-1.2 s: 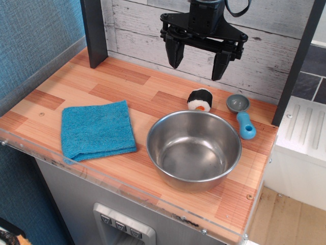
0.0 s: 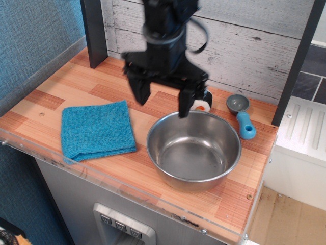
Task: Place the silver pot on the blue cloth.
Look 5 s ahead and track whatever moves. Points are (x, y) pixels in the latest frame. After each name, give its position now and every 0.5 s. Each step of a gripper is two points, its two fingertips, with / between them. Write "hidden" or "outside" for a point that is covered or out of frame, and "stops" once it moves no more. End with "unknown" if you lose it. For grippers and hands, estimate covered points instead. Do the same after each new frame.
silver pot: (194, 151) (194, 151) (197, 153) (206, 156) (210, 144) (199, 130) (160, 115) (120, 100) (105, 100) (121, 119) (115, 119)
black robot gripper: (142, 105)/(182, 117) (142, 131)/(180, 143) (146, 147)/(170, 154) (157, 156)/(167, 160) (159, 143)/(168, 147) (147, 129)/(156, 132) (111, 118)/(121, 121) (76, 107)/(85, 110) (64, 109)/(73, 111) (80, 127)/(89, 128) (73, 131)/(83, 130)

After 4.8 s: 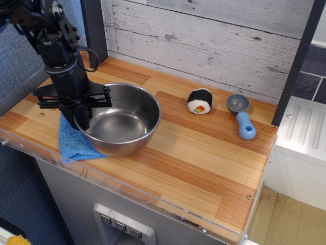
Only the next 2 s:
black robot gripper: (76, 129)/(85, 129) (67, 133)/(83, 132) (57, 136)/(95, 134) (46, 89)/(88, 87) (29, 58)/(73, 55)

